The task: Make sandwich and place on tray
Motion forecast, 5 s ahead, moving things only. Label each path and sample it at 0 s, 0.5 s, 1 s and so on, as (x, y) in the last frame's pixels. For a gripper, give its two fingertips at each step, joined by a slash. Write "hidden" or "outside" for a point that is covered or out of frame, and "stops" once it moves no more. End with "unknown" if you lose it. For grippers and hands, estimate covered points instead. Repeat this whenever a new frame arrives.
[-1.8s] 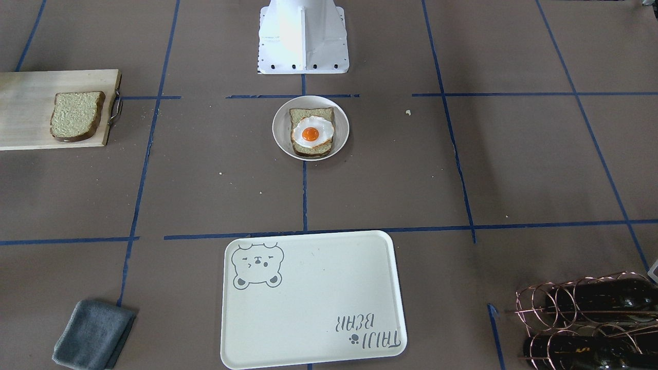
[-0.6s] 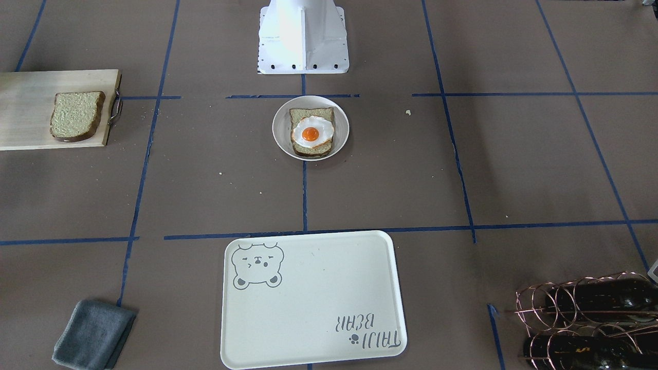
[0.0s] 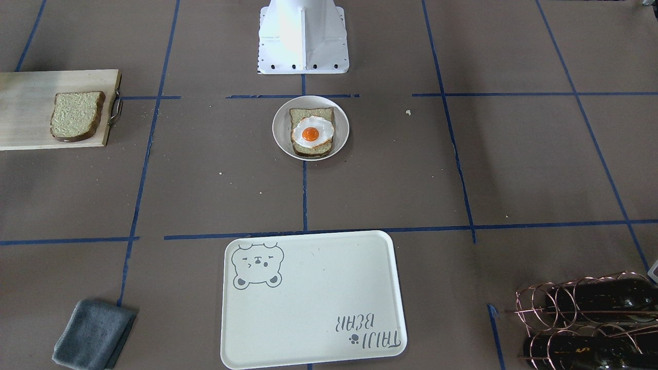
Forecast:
plain bread slice: (77, 115) (77, 115) (77, 115) (77, 115) (77, 115) (77, 115) (77, 115) (80, 114) (86, 111) (124, 111) (166, 112)
robot's right gripper: outside (28, 107)/outside (51, 112)/(23, 120) (61, 116)/(39, 123) (64, 120)/(48, 124) (63, 121)/(48, 125) (64, 121)/(51, 125) (59, 123)/(58, 123) (64, 118)/(63, 119) (70, 106)/(70, 106) (102, 111)/(102, 112)

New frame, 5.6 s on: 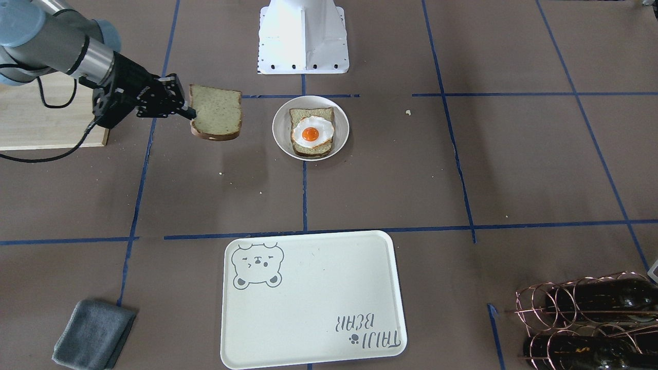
plain bread slice: (216, 112) (255, 116) (295, 119) (309, 124) (315, 127) stops
robot's left gripper: outside outside outside outside outside outside outside outside/(656, 134) (548, 160)/(511, 140) (429, 146)/(396, 133) (371, 142)/(347, 135)
robot's right gripper: (196, 116)/(195, 117) (267, 118)/(267, 118) (288, 125)/(287, 125) (296, 129)/(295, 130) (297, 131)/(295, 133) (282, 145)/(258, 155) (209, 171)/(175, 182) (88, 180)/(49, 195) outside outside outside

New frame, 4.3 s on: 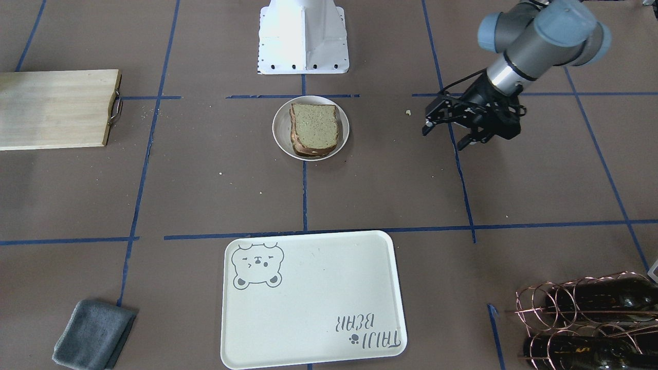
plain bread slice: (315, 127) (315, 127) (315, 127) (315, 127) (318, 143) (321, 160) (324, 177) (317, 235) (309, 290) (308, 294) (307, 297)
round white plate: (311, 128) (311, 128) (311, 128) (311, 128) (314, 144) (317, 162) (320, 179) (314, 236) (307, 289) (305, 293) (304, 297)
bread slice with fried egg: (311, 132) (311, 132) (311, 132) (311, 132) (315, 148) (319, 165) (322, 182) (316, 239) (309, 293) (308, 297) (306, 300)
robot's left gripper: (457, 151)/(424, 136) (388, 142)/(359, 133) (356, 139)/(337, 135) (348, 138)/(335, 135) (340, 134)/(336, 134) (340, 135)/(338, 135) (357, 169)/(355, 168) (356, 249)/(355, 248) (347, 291)/(345, 291) (353, 296)/(334, 296) (394, 264)/(353, 257)

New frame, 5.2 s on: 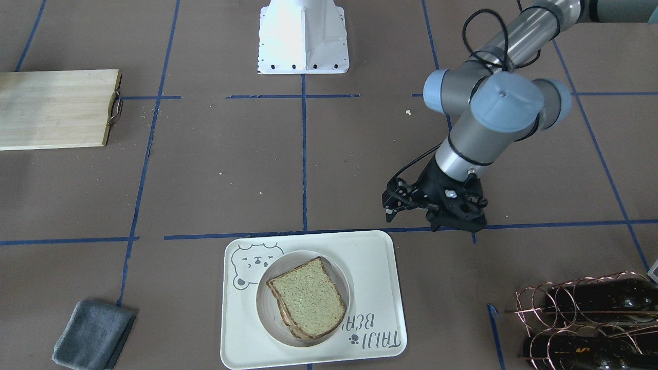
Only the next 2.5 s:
robot's left gripper: (423, 237)/(381, 228) (585, 177)/(534, 163) outside/(652, 119) outside outside outside

